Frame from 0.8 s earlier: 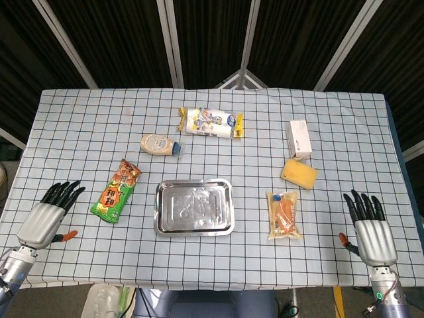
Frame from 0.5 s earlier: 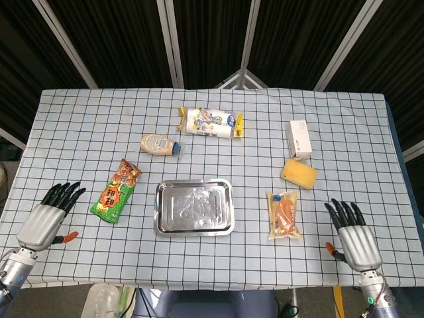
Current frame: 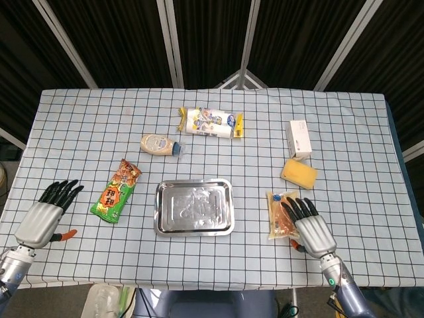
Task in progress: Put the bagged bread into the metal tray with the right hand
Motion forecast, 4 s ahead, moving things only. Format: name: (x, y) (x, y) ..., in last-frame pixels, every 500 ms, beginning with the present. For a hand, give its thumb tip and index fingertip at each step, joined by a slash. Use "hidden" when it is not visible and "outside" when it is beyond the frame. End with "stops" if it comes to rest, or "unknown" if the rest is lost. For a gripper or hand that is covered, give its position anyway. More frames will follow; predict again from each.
bagged bread: (284, 215) (282, 213) (280, 215) (262, 214) (225, 207) (217, 207) (221, 212) stops
right robot hand: (291, 240)/(281, 203) (280, 229)/(271, 193) (278, 229)/(272, 201) (259, 225)/(250, 198) (223, 218)/(211, 190) (215, 213)/(202, 178) (218, 216)/(204, 175) (218, 218)/(204, 176) (261, 218)/(253, 174)

